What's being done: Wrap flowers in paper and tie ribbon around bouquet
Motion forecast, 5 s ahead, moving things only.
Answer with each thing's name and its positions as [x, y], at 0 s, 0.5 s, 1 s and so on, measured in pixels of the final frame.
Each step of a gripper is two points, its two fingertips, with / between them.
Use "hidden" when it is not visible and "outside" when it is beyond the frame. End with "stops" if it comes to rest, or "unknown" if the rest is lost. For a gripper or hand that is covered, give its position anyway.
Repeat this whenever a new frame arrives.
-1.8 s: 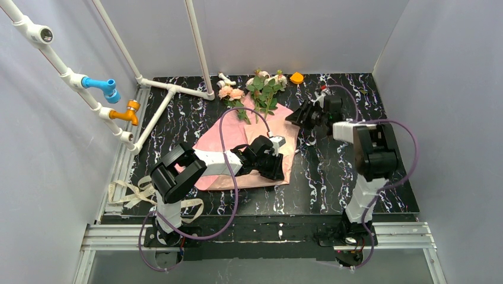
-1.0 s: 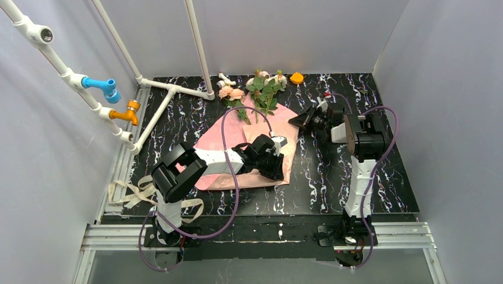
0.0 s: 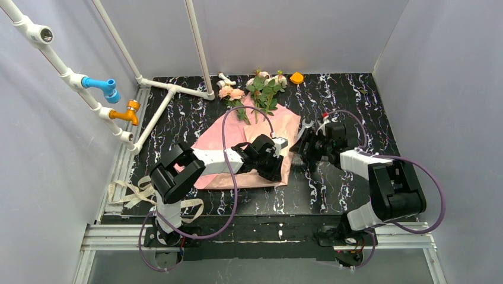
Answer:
robot's left gripper: [277, 179]/[281, 180] [267, 181]/[277, 185] [243, 181]/[254, 181] [208, 195]/[217, 187] [204, 192]/[211, 183] [207, 186]/[209, 184] [208, 185]/[209, 184] [207, 185]/[208, 184] [211, 171]/[212, 170] [215, 165]/[216, 164] [228, 158]/[229, 158]
robot's right gripper: [290, 149]/[301, 153] [286, 152]/[299, 153] [260, 158]/[267, 158] [254, 163]/[261, 163] [259, 161]/[267, 160] [253, 167]/[259, 166] [242, 182]/[243, 182] [235, 186]/[235, 186] [234, 182]/[234, 182] [246, 153]/[247, 152] [257, 169]/[258, 169]

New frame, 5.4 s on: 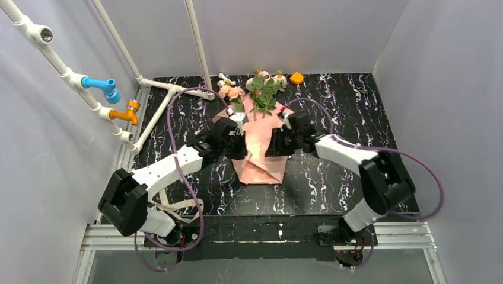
robot's left gripper: [247, 153]/[248, 153] [255, 160]/[257, 162] [257, 162]/[259, 163] [254, 159]/[261, 164] [252, 153]/[260, 156] [255, 159]/[262, 161] [256, 159]/[263, 161] [256, 160]/[263, 162] [249, 165]/[256, 166] [249, 180]/[253, 181] [238, 179]/[245, 179]
robot's right gripper: [265, 154]/[271, 154] [268, 135]/[279, 136] [258, 139]/[267, 139] [264, 137]/[264, 137] [277, 145]/[277, 145] [279, 151]/[280, 151] [277, 147]/[292, 147] [267, 154]/[272, 154] [263, 166]/[267, 166] stops

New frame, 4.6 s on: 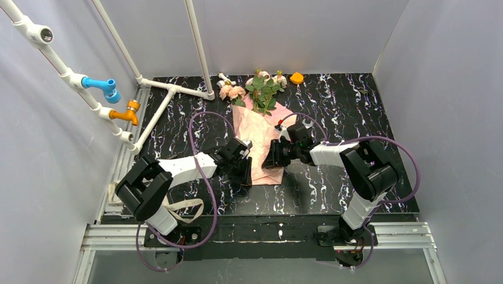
robot's left gripper: [246, 183]/[251, 184] [243, 164]/[249, 165] [244, 154]/[247, 153] [234, 133]/[238, 133] [231, 118]/[234, 118] [226, 111]/[230, 110] [224, 108]/[235, 107] [235, 137]/[248, 137] [257, 162]/[268, 162] [259, 167]/[270, 167] [259, 173]/[270, 173]
robot's right gripper: [262, 165]/[265, 166] [262, 166]/[266, 166] [262, 166]/[265, 166] [261, 166]/[264, 166] [261, 166]/[264, 166] [261, 166]/[264, 166] [256, 158]/[264, 159] [254, 108]/[265, 109] [267, 86]/[282, 86] [267, 77]/[283, 80] [268, 86]/[270, 86]

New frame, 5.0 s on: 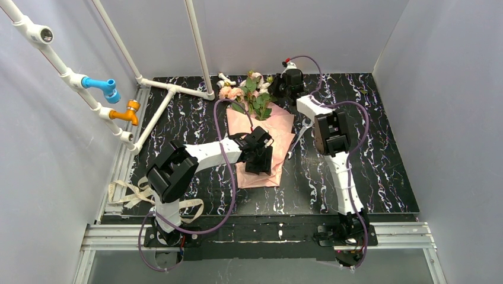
cream ribbon: [151, 198] [151, 198] [151, 198] [151, 198] [151, 198] [151, 198] [151, 198] [154, 197] [163, 197] [181, 196] [198, 197]
robot's left gripper: [259, 173]/[270, 173] [259, 174]/[270, 174] [255, 172]/[269, 173] [246, 154]/[264, 158] [177, 177]/[194, 169] [170, 184]/[180, 172] [172, 172]/[176, 167] [185, 168]/[186, 167] [218, 160]/[219, 159] [274, 151]/[275, 150] [328, 163]/[329, 162]
robot's right gripper: [267, 90]/[268, 90] [268, 95]/[275, 96] [264, 94]/[279, 94] [270, 98]/[286, 99] [255, 128]/[271, 125] [250, 143]/[267, 139] [271, 137]/[289, 137] [273, 136]/[290, 138] [282, 126]/[301, 129] [302, 122]/[323, 127] [342, 111]/[362, 125]

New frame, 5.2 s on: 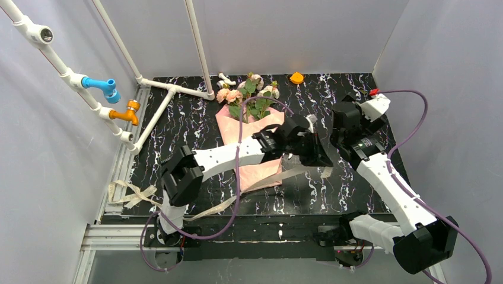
peach flower stems: [233, 104] [233, 104] [233, 104] [233, 104] [233, 104] [233, 104] [233, 104] [234, 103] [237, 101] [239, 99] [241, 96]
cream ribbon: [206, 198] [215, 192] stops
robot's left gripper: [332, 165]/[333, 165] [349, 159]/[350, 158] [352, 146]/[357, 143] [327, 155]/[343, 148] [255, 148]/[276, 147] [215, 136]/[236, 132] [216, 138]/[235, 133] [227, 129]/[243, 122] [238, 124]/[252, 117] [247, 122]/[249, 121] [249, 121]/[250, 121]
robot's right gripper: [346, 108]/[365, 123] [357, 98]/[378, 113] [355, 93]/[381, 105] [332, 94]/[359, 100] [291, 111]/[309, 115] [273, 129]/[287, 135] [269, 129]/[280, 135] [266, 127]/[274, 133] [261, 125]/[265, 129] [261, 127]/[261, 127] [259, 125]/[259, 125]

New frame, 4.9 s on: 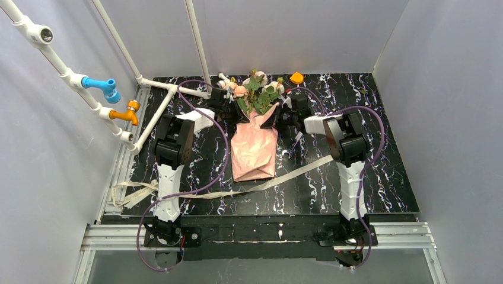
pink wrapping paper: [255, 143] [253, 142] [255, 162] [256, 170] [257, 177] [258, 184] [255, 184] [252, 183] [251, 182] [254, 182] [257, 181]
peach flower stems: [240, 99] [243, 88] [240, 102] [237, 114] [234, 125] [232, 135] stops
pale leafy rose stems: [262, 92] [262, 86] [259, 100] [258, 110] [257, 120] [256, 130] [256, 132] [257, 131] stops
robot's left gripper: [249, 122]/[250, 121] [249, 115]/[250, 114] [246, 134]/[247, 133] [229, 167]/[245, 162] [222, 121]/[246, 120] [234, 117]/[246, 117] [238, 123]/[240, 122] [233, 132]/[251, 131] [202, 146]/[227, 143] [217, 185]/[234, 180] [232, 180]/[237, 179]
robot's right gripper: [261, 127]/[261, 127] [258, 120]/[258, 120] [256, 135]/[256, 135] [267, 167]/[267, 167] [265, 166]/[269, 167] [267, 168]/[267, 168] [265, 166]/[265, 166] [265, 162]/[265, 162] [261, 163]/[261, 163] [257, 166]/[257, 166] [266, 154]/[276, 159]

